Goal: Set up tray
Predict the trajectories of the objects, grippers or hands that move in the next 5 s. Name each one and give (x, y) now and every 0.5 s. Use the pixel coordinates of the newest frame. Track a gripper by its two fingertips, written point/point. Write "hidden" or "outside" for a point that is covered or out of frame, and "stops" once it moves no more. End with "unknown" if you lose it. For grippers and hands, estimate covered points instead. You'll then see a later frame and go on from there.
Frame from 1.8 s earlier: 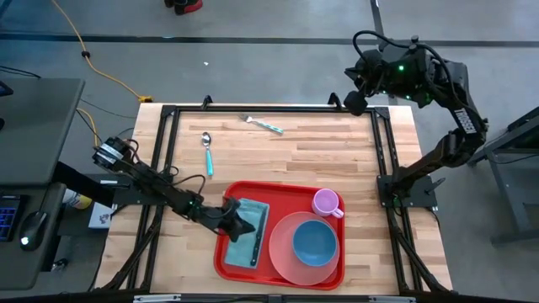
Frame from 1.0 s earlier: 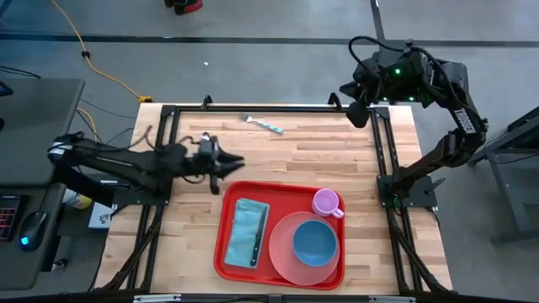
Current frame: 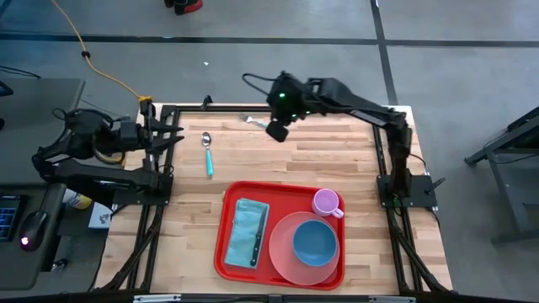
robot's left gripper: (184, 129)/(185, 138) (185, 140)/(185, 149) (183, 145)/(182, 154) stops
robot's right gripper: (275, 116)/(275, 116) (269, 118)/(270, 117) (266, 110)/(269, 106) (257, 104)/(260, 101) (263, 95)/(266, 91) (256, 109)/(259, 106) (256, 114)/(260, 111) (253, 123)/(260, 118) (260, 126)/(267, 119) (263, 120)/(271, 114) (266, 131)/(274, 126)

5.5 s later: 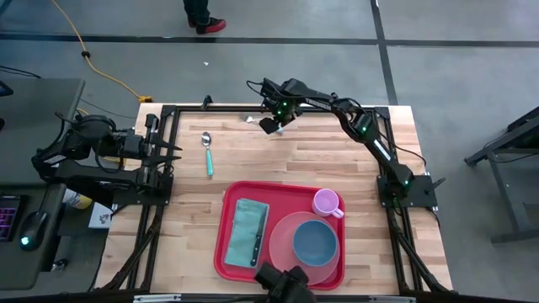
robot's right gripper: (272, 132)/(280, 128) (271, 130)/(280, 126) (266, 131)/(274, 128) (262, 128)/(269, 124) (269, 133)/(274, 125) (275, 130)/(280, 123) (278, 133)/(283, 127) (266, 142)/(271, 135) (254, 141)/(259, 134) (270, 133)/(276, 127) (272, 130)/(279, 125)

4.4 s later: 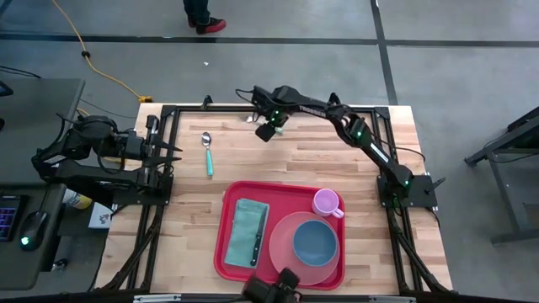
robot's right gripper: (269, 134)/(275, 127) (272, 130)/(278, 125) (273, 136)/(280, 132) (274, 134)/(281, 130) (273, 145)/(279, 140) (270, 139)/(276, 133) (266, 137)/(272, 131) (268, 143)/(274, 138) (270, 145)/(276, 140) (267, 145)/(274, 142) (260, 144)/(267, 141)

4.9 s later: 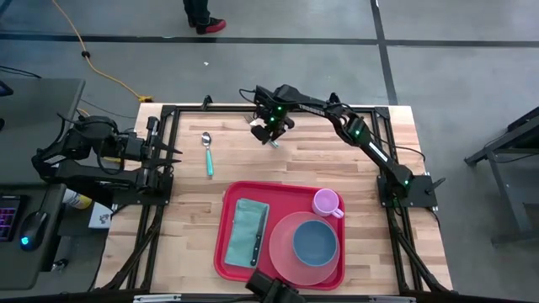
robot's left gripper: (183, 153)/(182, 162) (183, 151)/(182, 160) (183, 151)/(182, 160) (183, 151)/(182, 160) (183, 151)/(182, 160) (183, 151)/(182, 160) (183, 151)/(182, 160) (183, 152)/(182, 161) (184, 148)/(183, 156) (209, 142)/(209, 150) (244, 141)/(249, 144)
robot's right gripper: (264, 144)/(271, 142) (273, 140)/(279, 136) (275, 147)/(282, 140) (272, 147)/(279, 140) (272, 146)/(278, 140) (274, 149)/(279, 144) (268, 149)/(274, 144) (270, 147)/(276, 142) (274, 146)/(275, 146) (270, 132)/(270, 132) (331, 112)/(331, 112)

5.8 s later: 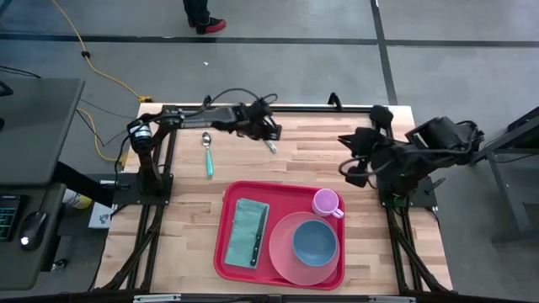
fork with teal handle: (262, 136) (262, 136) (262, 136) (262, 136) (262, 136) (262, 136) (263, 134) hidden (269, 127) stops
robot's left gripper: (268, 135)/(273, 135) (265, 136)/(270, 137) (262, 140)/(277, 142) (260, 140)/(275, 137) (263, 145)/(277, 143) (263, 147)/(277, 144) (271, 143)/(284, 139) (272, 143)/(283, 141) (297, 108)/(299, 109) (247, 91)/(248, 97) (203, 95)/(205, 103)
robot's right gripper: (340, 138)/(340, 138) (343, 137)/(343, 137) (344, 143)/(344, 143) (345, 148)/(345, 148) (346, 151)/(346, 151) (348, 155)/(348, 155) (348, 153)/(348, 153) (348, 153)/(348, 153) (355, 151)/(355, 151) (315, 141)/(315, 141) (298, 124)/(298, 124)

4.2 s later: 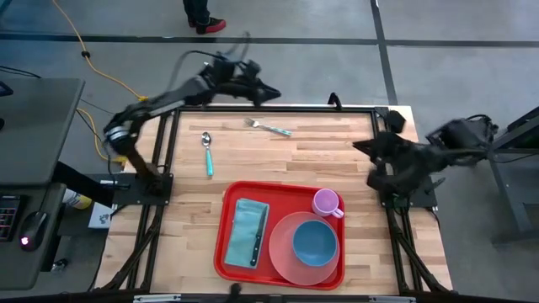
fork with teal handle: (269, 127) (269, 127) (269, 127) (269, 127) (269, 127) (269, 127) (270, 126) (270, 126) (270, 127) (266, 114) (258, 95)
robot's left gripper: (279, 93)/(281, 96) (220, 93)/(221, 99) (202, 103)/(202, 111) (202, 109)/(202, 117) (202, 109)/(202, 117) (202, 109)/(202, 117) (202, 109)/(202, 117) (202, 109)/(202, 117) (202, 109)/(202, 117) (202, 109)/(203, 117) (212, 112)/(213, 118)
robot's right gripper: (353, 144)/(353, 144) (303, 127)/(303, 127) (292, 127)/(292, 127) (280, 129)/(281, 125) (280, 137)/(284, 127) (281, 138)/(284, 128) (280, 134)/(285, 125) (278, 139)/(282, 132) (282, 136)/(283, 135) (273, 122)/(273, 122) (277, 112)/(277, 112)

